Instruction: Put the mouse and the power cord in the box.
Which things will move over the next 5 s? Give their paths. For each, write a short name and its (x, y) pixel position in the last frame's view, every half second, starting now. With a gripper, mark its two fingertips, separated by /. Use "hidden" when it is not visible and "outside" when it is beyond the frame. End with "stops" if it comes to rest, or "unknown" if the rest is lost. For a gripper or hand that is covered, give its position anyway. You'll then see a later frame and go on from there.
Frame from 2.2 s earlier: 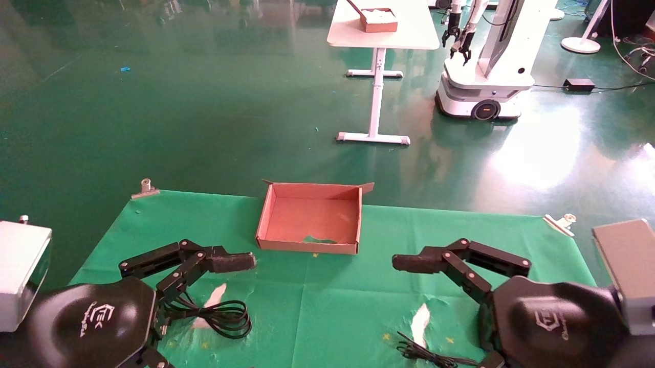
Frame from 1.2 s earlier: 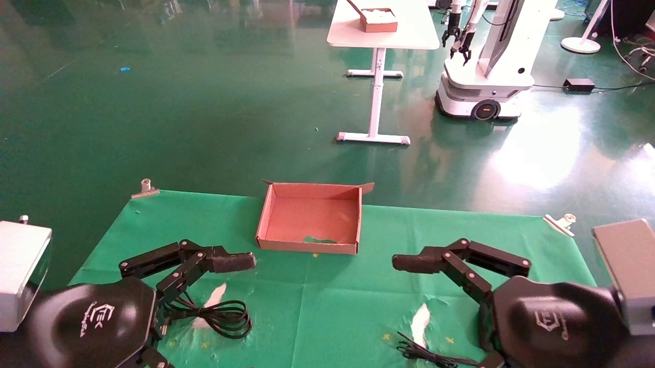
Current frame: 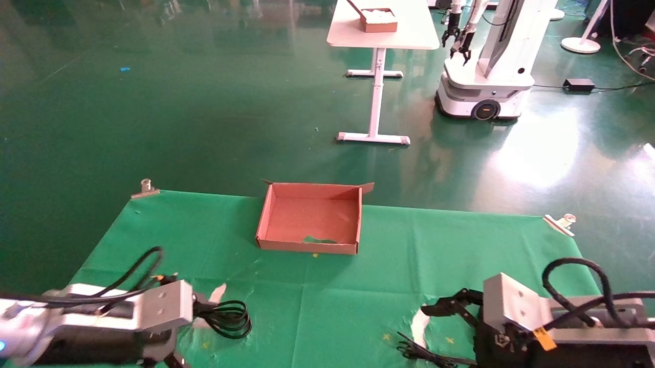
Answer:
coiled black power cord: (205, 315) (205, 315) (205, 315) (205, 315) (205, 315) (205, 314) (206, 312) (208, 305) (208, 302) (221, 282) (275, 236)
robot's left gripper: (217, 367)/(219, 315) (205, 330)/(210, 287) (202, 322)/(206, 282) (201, 320)/(206, 281) (201, 320)/(206, 281) (201, 320)/(206, 281) (202, 318)/(206, 283) (204, 311)/(206, 290) (205, 305)/(206, 297) (214, 292)/(214, 286) (290, 228)/(290, 223)
robot's right gripper: outside/(429, 311) outside/(438, 320) outside/(446, 326) outside/(449, 325) (432, 363)/(434, 319) outside/(432, 327) outside/(432, 329) (429, 363)/(430, 336) (428, 354)/(429, 345) (433, 336)/(433, 332) (464, 290)/(465, 287)

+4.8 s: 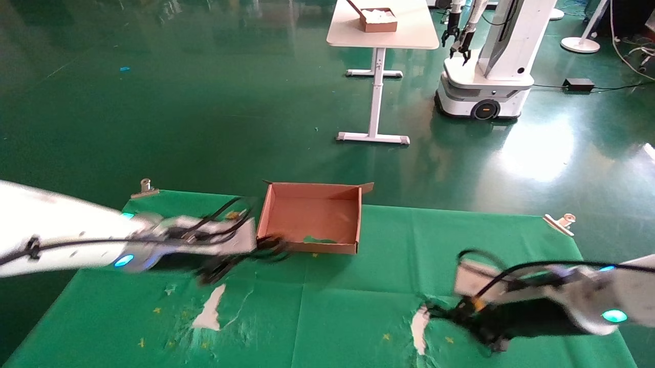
coiled black power cord: (242, 254) (325, 210) (308, 217) (316, 229) stops
black wired mouse: (495, 333) (507, 315) (511, 311) (430, 290) (426, 247) (359, 222) (320, 214) (324, 228) (322, 231) (309, 233) (309, 233)
robot's left gripper: (253, 255)/(253, 249) (311, 214)/(312, 209) (303, 213)/(304, 208) (268, 194)/(269, 181) (173, 179)/(166, 153) (163, 184)/(154, 149) stops
robot's right gripper: (450, 308)/(451, 304) (478, 278)/(479, 275) (480, 262)/(481, 259) (453, 216)/(454, 213) (404, 187)/(405, 184) (327, 169)/(328, 166) (295, 164)/(295, 161) (342, 164)/(343, 161) (348, 167)/(350, 163) (343, 171)/(350, 157) (334, 196)/(350, 170)

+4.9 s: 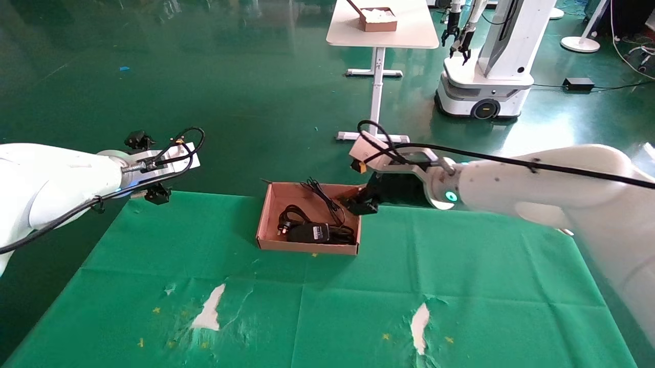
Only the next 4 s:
robot's left gripper: (163, 185)/(153, 149) (163, 185)/(153, 149) (163, 185)/(153, 149) (185, 226)/(172, 193) (235, 281)/(218, 251) (272, 301)/(255, 266) (275, 319)/(263, 263) outside/(241, 279) outside/(243, 277)
robot's right gripper: (336, 190)/(350, 166) (333, 214)/(354, 183) (345, 233)/(367, 195) (373, 283)/(388, 224) (399, 351)/(404, 263) stops

